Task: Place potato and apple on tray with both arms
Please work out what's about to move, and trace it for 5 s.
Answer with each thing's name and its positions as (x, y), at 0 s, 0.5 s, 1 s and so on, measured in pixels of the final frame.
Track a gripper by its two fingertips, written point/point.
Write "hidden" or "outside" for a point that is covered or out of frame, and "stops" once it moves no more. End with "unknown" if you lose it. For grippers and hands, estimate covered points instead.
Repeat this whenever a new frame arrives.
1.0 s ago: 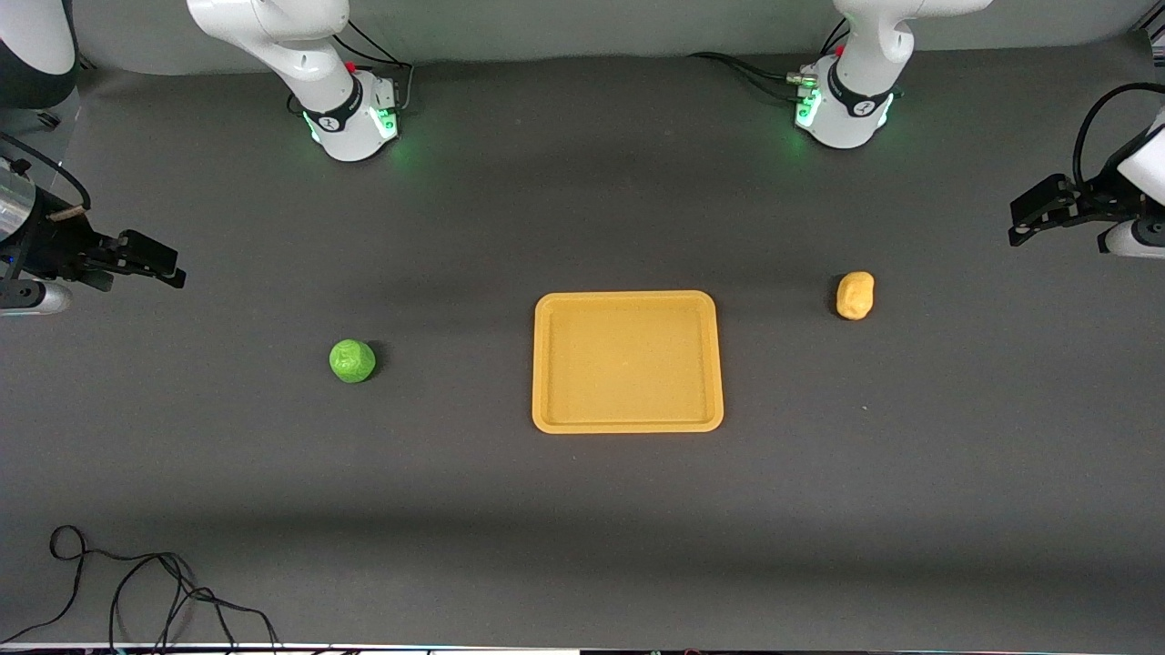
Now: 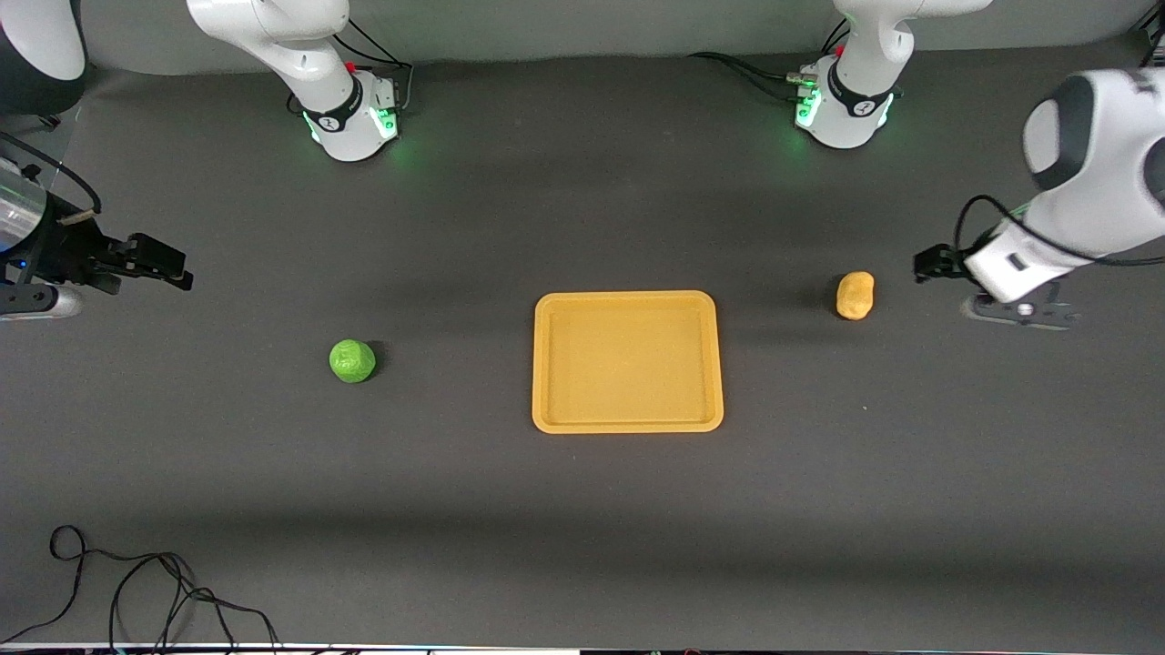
green apple: (351, 360) (351, 360) (351, 360) (351, 360) (351, 361) (349, 362) (296, 353) (253, 331) (310, 332) (438, 342) (565, 352)
yellow potato: (854, 295) (852, 295) (850, 296) (848, 297) hidden hidden hidden hidden (690, 355) stops
robot's left gripper: (924, 278)/(984, 285) (854, 282)/(896, 298) (841, 283)/(873, 297) (833, 295)/(858, 301) (701, 338)/(728, 336) (675, 343)/(701, 340) (673, 345)/(709, 342) (682, 347)/(732, 343) (853, 307)/(921, 307) (972, 277)/(1048, 283) (978, 274)/(1055, 285)
robot's right gripper: (121, 287)/(187, 284) (194, 296)/(259, 288) (256, 333)/(312, 327) (305, 360)/(352, 355) (325, 373)/(370, 369) (334, 370)/(367, 367) (283, 362)/(321, 358) (222, 335)/(267, 329) (305, 329)/(351, 327) (537, 296)/(580, 303) (603, 328)/(640, 335)

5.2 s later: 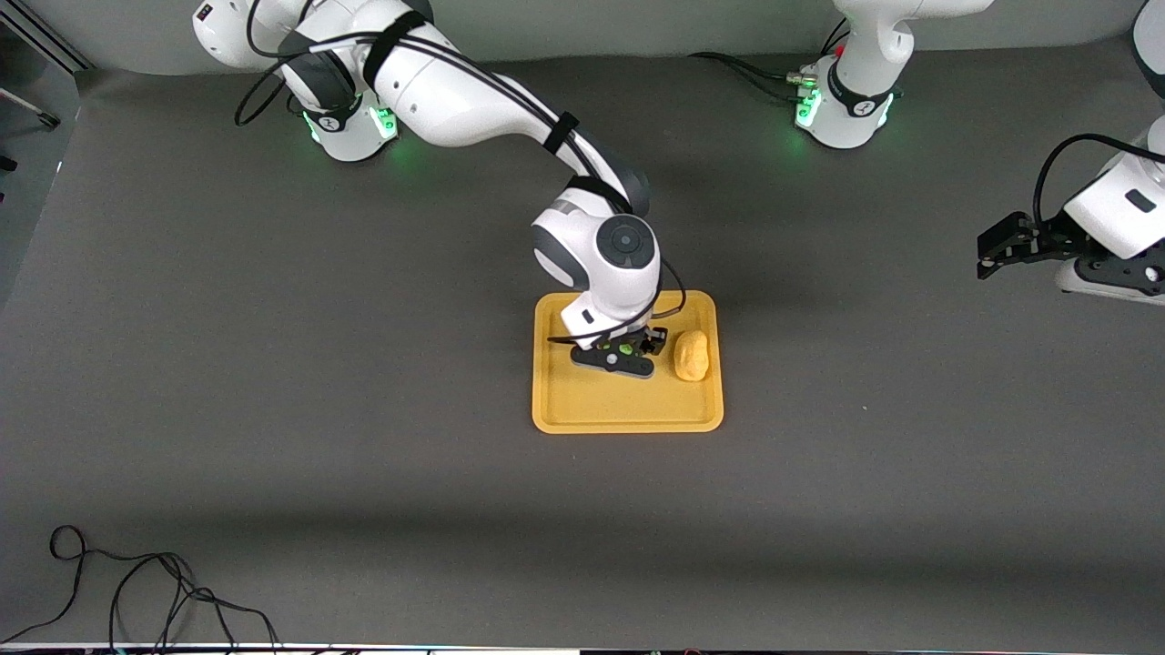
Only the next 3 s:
robot's left gripper: (983, 273)/(1061, 285) (997, 273)/(1078, 284) stops
robot's right gripper: (602, 347)/(637, 354) (605, 360)/(639, 366) (596, 361)/(644, 369) (543, 321)/(602, 336) (371, 310)/(439, 318) (163, 299)/(229, 299) (108, 295)/(173, 297)

